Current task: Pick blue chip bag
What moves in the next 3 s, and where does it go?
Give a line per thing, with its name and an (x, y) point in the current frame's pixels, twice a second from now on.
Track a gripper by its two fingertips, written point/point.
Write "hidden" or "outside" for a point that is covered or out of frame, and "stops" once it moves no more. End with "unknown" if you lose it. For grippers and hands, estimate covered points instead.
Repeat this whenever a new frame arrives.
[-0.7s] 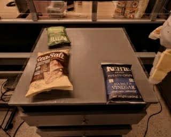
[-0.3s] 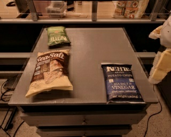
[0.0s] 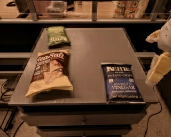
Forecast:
blue chip bag: (121, 83) (121, 83) (121, 83) (121, 83) (121, 81) (123, 75) (127, 61)
robot gripper: (149, 84)/(146, 40) (136, 90)/(137, 49) (127, 95)/(130, 59) (121, 99)/(124, 68) (119, 94)/(121, 70) (121, 82)/(122, 64) (125, 68)/(126, 50)

